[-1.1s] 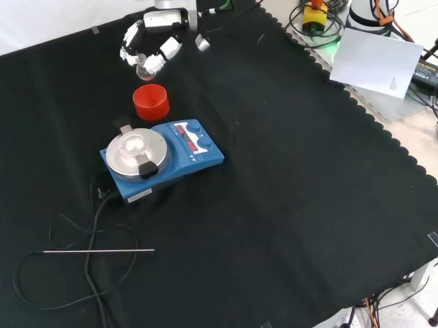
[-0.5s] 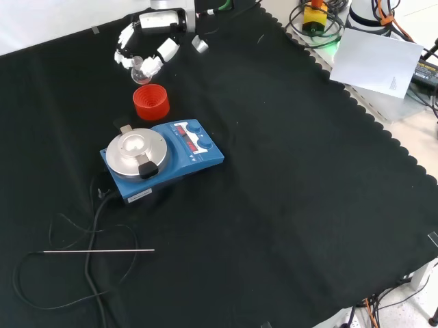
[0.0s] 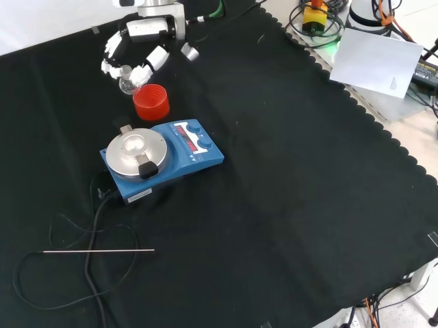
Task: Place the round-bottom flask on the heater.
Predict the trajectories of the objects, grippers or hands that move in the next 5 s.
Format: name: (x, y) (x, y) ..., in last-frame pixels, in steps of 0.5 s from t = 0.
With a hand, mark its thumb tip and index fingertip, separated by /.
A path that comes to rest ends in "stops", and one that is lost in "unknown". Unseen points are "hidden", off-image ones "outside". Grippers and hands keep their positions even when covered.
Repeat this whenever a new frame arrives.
glass round-bottom flask: (129, 81) (124, 104) (125, 115) (125, 125) (127, 134) (128, 137) (129, 137) stops
white robot hand: (132, 81)/(120, 74) (129, 102)/(116, 97) (129, 112)/(116, 108) (130, 122)/(117, 119) (131, 131)/(118, 127) (133, 135)/(120, 131) (133, 135)/(121, 131) (135, 135)/(123, 130) (134, 128)/(123, 125) (136, 130)/(123, 126) (138, 131)/(122, 128)

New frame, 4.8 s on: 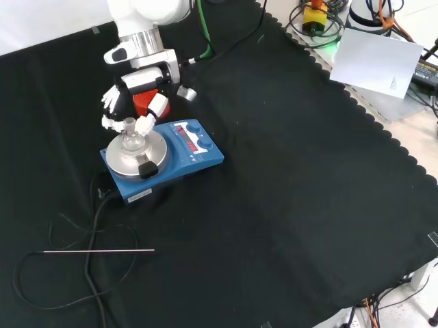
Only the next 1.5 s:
white robot hand: (138, 131)/(124, 127) (139, 133)/(118, 129) (141, 132)/(117, 127) (146, 117)/(120, 110)

